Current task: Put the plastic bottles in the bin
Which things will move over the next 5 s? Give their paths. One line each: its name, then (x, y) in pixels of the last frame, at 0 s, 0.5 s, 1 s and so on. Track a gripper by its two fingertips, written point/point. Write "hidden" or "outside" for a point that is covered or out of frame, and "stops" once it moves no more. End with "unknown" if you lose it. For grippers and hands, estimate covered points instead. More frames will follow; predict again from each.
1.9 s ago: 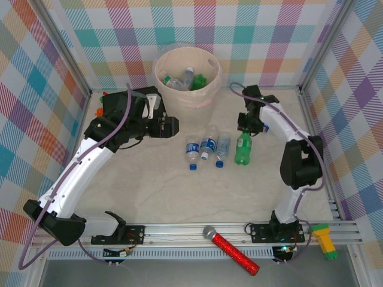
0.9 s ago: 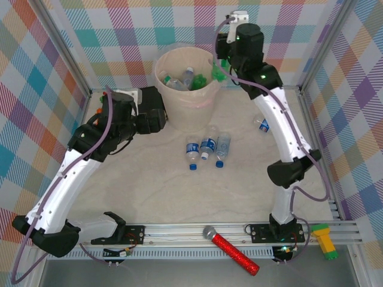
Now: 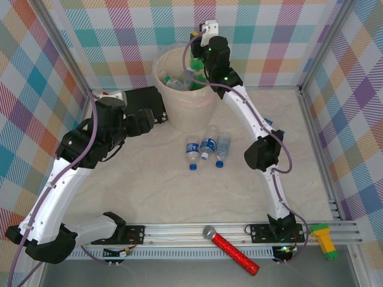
green plastic bottle with yellow cap: (197, 59) (196, 84) stops
clear bottle with pale blue label: (223, 149) (223, 149) (223, 149) (223, 149) (223, 149) (223, 149) (223, 149) (223, 148) (223, 147) (231, 134) (228, 87)
robot's left gripper: (121, 121)/(147, 115) (124, 121)/(149, 116) (137, 123)/(161, 120) (150, 128)/(172, 127) (156, 132)/(177, 132) (156, 133)/(177, 133) (155, 133)/(177, 133) (155, 133)/(177, 133) (155, 133)/(177, 134) (153, 133)/(175, 133) (131, 121)/(156, 119)
robot's right gripper: (195, 33)/(202, 32) (187, 39)/(210, 35) (199, 42)/(225, 40) (220, 89)/(242, 90) (228, 135)/(241, 139) (219, 158)/(230, 161) (216, 161)/(227, 165) (216, 163)/(226, 165) (218, 159)/(226, 161) (224, 153)/(230, 154) (228, 116)/(235, 116)

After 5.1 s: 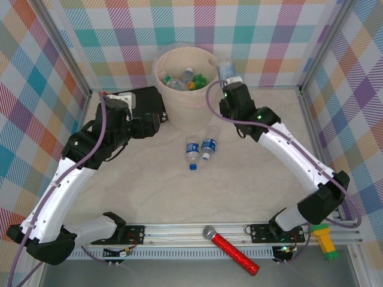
clear bottle with pale blue label: (227, 77) (214, 53) (200, 45) (191, 66) (193, 74) stops
robot's left gripper: (128, 120)/(154, 118) (128, 121)/(154, 119) (126, 120)/(152, 117) (126, 119)/(152, 116) (127, 119)/(153, 116) (135, 126)/(159, 124) (142, 134)/(165, 133) (152, 148)/(171, 144) (175, 163)/(192, 160) (185, 168)/(198, 167) (187, 167)/(198, 165)
robot's right gripper: (228, 102)/(235, 100) (215, 74)/(221, 70) (207, 66)/(213, 62) (203, 68)/(218, 56) (201, 68)/(222, 55) (210, 78)/(233, 69) (224, 100)/(248, 96) (222, 120)/(244, 118) (230, 131)/(252, 129) (239, 139)/(261, 137) (238, 139)/(260, 138)

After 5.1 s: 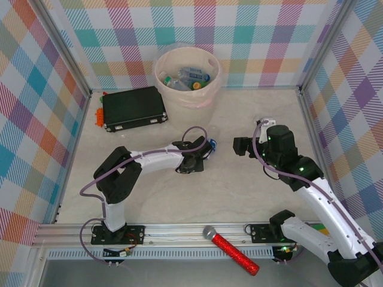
blue-label bottle with blue cap: hidden hidden (188, 131) (188, 105) (189, 72) (190, 48) (196, 54) (205, 71) stops
robot's left gripper: (187, 166)/(197, 166) (189, 166)/(194, 166) (185, 159)/(191, 158) (186, 113)/(192, 112) (184, 91)/(190, 90) (193, 72)/(199, 71) (195, 69)/(202, 65) (192, 71)/(206, 64) (186, 69)/(202, 61) (176, 86)/(198, 79) (150, 124)/(173, 117)
robot's right gripper: (237, 139)/(259, 138) (235, 139)/(258, 138) (232, 137)/(254, 135) (232, 131)/(254, 129) (234, 131)/(256, 129) (234, 131)/(256, 129) (236, 132)/(258, 131) (236, 132)/(258, 131) (236, 132)/(257, 132) (228, 138)/(248, 139) (219, 146)/(234, 151)

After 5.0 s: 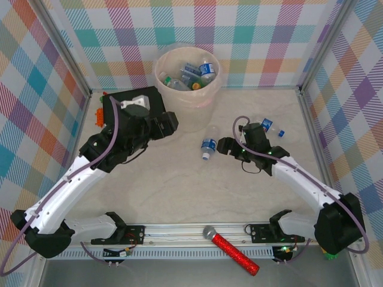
blue-label bottle with white cap: (209, 143) (209, 143) (210, 142) (210, 141) (211, 141) (220, 121) (218, 89) (197, 63) (184, 64) (178, 77) (174, 83)
robot's left gripper: (149, 124)/(173, 118) (147, 134)/(172, 129) (152, 127)/(178, 126) (152, 127)/(177, 127) (152, 128)/(178, 127) (152, 124)/(178, 123) (130, 121)/(157, 117) (111, 127)/(139, 120) (115, 128)/(143, 121) (119, 127)/(147, 122) (121, 127)/(149, 122)
robot's right gripper: (219, 146)/(234, 151) (209, 153)/(221, 159) (203, 154)/(213, 159) (203, 153)/(210, 157) (206, 154)/(211, 156) (219, 142)/(224, 144) (218, 102)/(223, 102) (196, 85)/(202, 84) (184, 78)/(189, 78) (174, 77)/(192, 77) (175, 76)/(193, 75)

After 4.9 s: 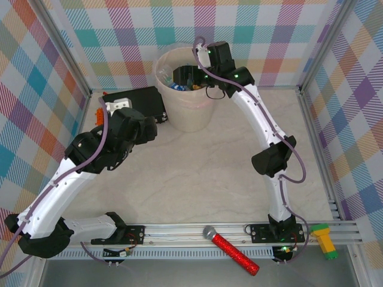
robot's left gripper: (120, 127)/(148, 122) (125, 123)/(153, 118) (144, 89)/(166, 82) (169, 73)/(189, 68) (163, 73)/(181, 65) (170, 69)/(187, 62) (177, 64)/(194, 57) (172, 69)/(189, 61) (169, 66)/(188, 57) (157, 92)/(178, 85) (146, 101)/(168, 94)
robot's right gripper: (174, 77)/(192, 77) (181, 73)/(200, 72) (209, 81)/(230, 81) (236, 87)/(259, 89) (243, 90)/(267, 92) (241, 95)/(265, 98) (240, 99)/(264, 102) (243, 98)/(266, 102) (256, 108)/(276, 118) (268, 113)/(284, 126) (264, 108)/(279, 120)

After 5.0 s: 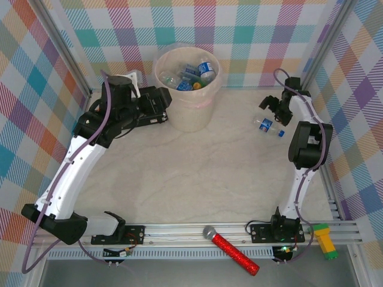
blue-label bottle with blue cap: (268, 126) (262, 131) (262, 130) (262, 130) (262, 129) (263, 124) (266, 108) (253, 88) (217, 66) (199, 52) (199, 54)
robot's left gripper: (145, 101)/(167, 95) (146, 102)/(168, 95) (150, 105)/(172, 99) (147, 105)/(168, 98) (145, 107)/(167, 100) (144, 107)/(166, 100) (145, 105)/(167, 98) (142, 103)/(165, 97) (131, 104)/(154, 99) (131, 107)/(154, 103) (130, 107)/(153, 102)
robot's right gripper: (264, 109)/(279, 120) (257, 121)/(271, 133) (251, 133)/(267, 143) (253, 137)/(266, 144) (254, 139)/(262, 143) (257, 139)/(261, 141) (260, 126)/(264, 128) (247, 102)/(252, 104) (208, 84)/(212, 87) (191, 74)/(195, 77) (189, 72)/(193, 76)

